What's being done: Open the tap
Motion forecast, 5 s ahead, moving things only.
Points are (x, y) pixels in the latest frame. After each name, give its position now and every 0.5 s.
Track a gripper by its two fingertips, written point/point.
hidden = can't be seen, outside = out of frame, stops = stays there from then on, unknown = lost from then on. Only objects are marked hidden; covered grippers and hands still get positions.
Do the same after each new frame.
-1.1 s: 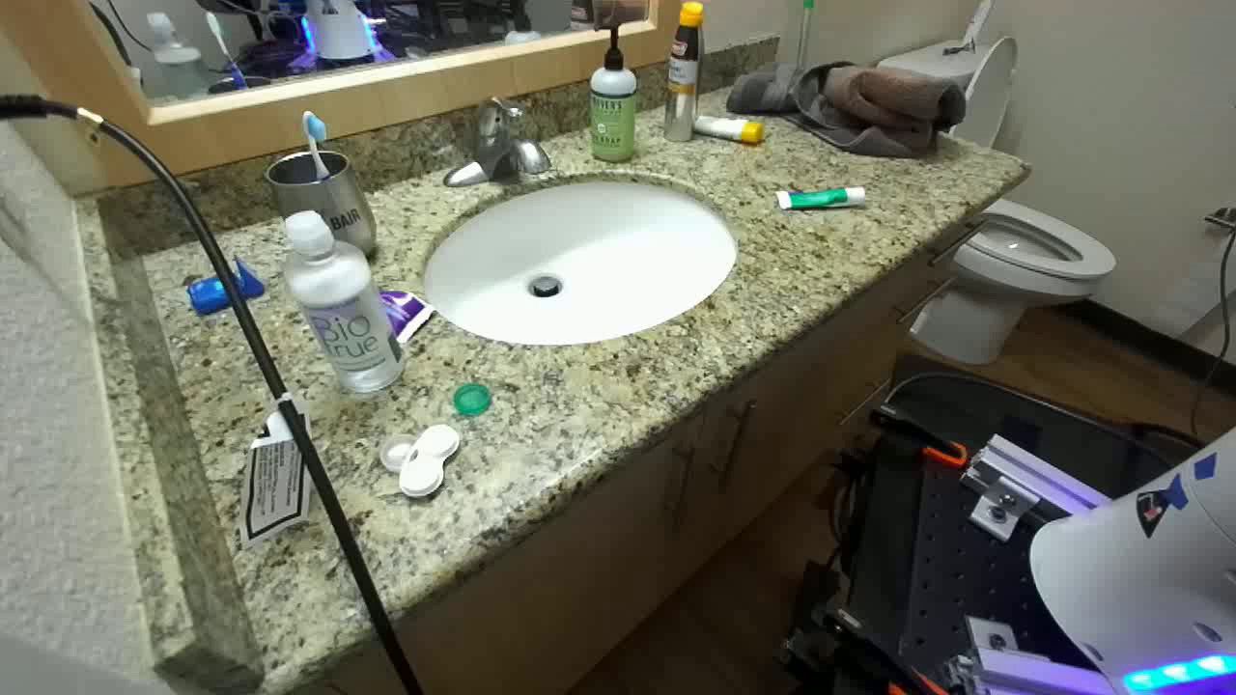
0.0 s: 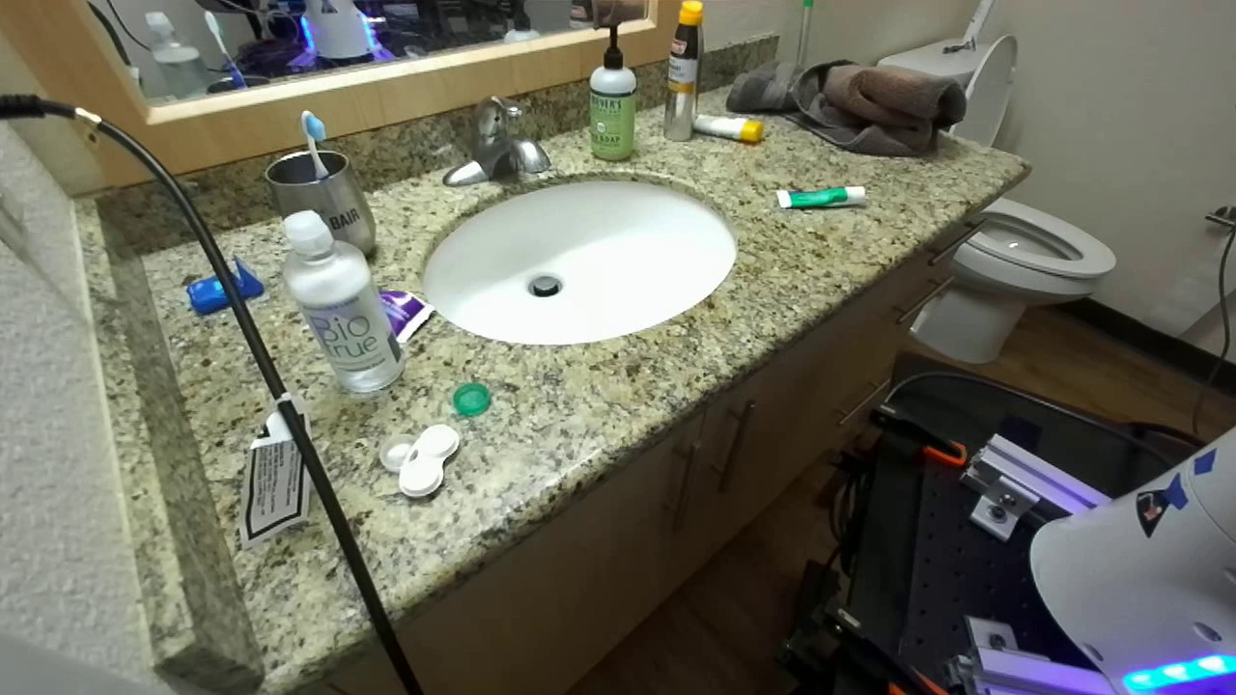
black robot gripper: outside outside outside outside outside (521, 90)/(596, 63) (510, 104)/(578, 77) (497, 117)/(559, 91) (474, 109)/(537, 91) (485, 116)/(544, 97) (495, 124)/(534, 112)

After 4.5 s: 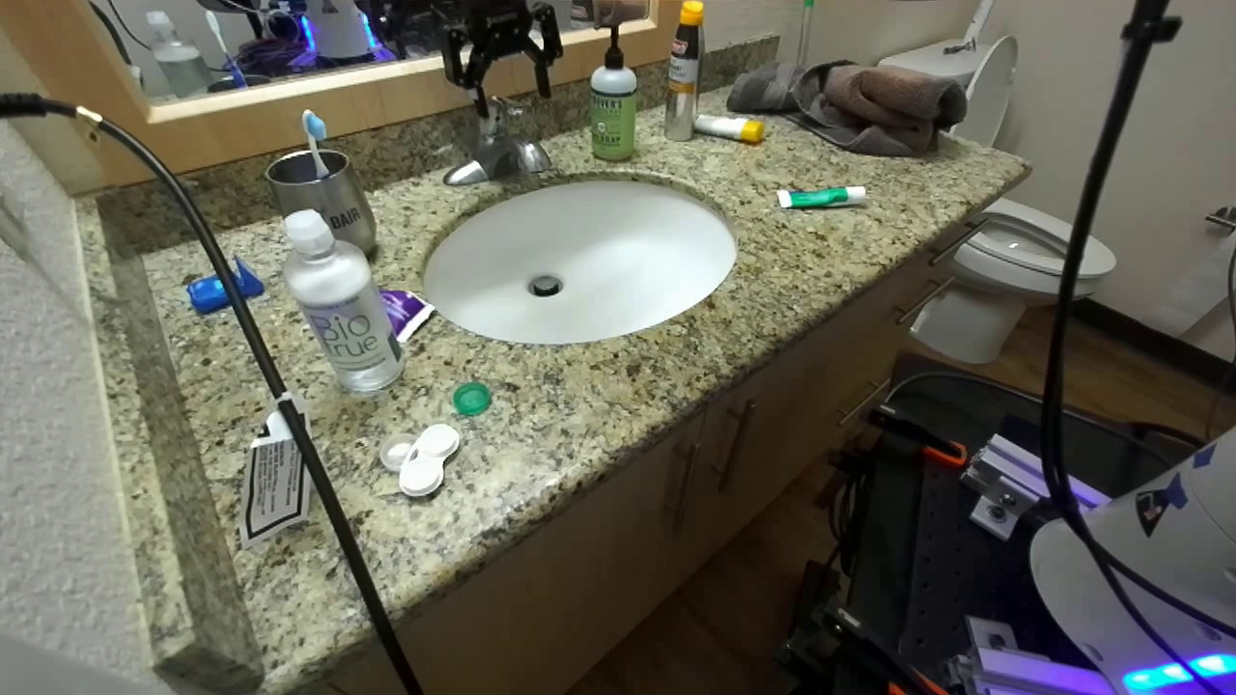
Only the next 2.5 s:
black robot gripper: (485, 116)/(545, 97) (494, 123)/(534, 111) (501, 129)/(524, 123) (489, 117)/(510, 111) (476, 102)/(497, 97) (473, 98)/(494, 95)

